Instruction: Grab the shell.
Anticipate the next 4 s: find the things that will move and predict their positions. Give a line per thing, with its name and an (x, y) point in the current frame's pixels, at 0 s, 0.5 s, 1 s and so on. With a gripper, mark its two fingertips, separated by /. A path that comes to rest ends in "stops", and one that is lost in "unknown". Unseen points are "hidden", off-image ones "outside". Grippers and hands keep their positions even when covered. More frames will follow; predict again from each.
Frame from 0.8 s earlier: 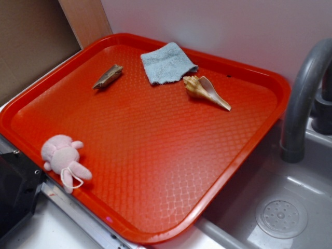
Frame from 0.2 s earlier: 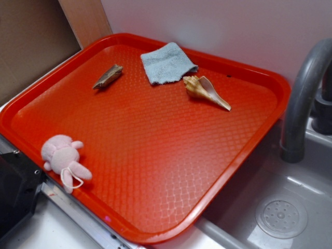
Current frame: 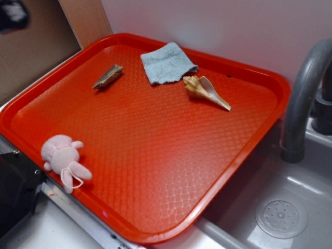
tan spiral seashell: (204, 91) (204, 91) (204, 91) (204, 92) (207, 96) (210, 100) (189, 84) (146, 52) (85, 8)
robot's right gripper: outside/(19, 22) (65, 58)/(108, 32) (136, 71)/(172, 43) (177, 74)/(211, 49) (196, 101)/(233, 81) (213, 118)/(235, 107) (209, 122)/(222, 116) (160, 73)/(174, 65) (62, 8)/outside

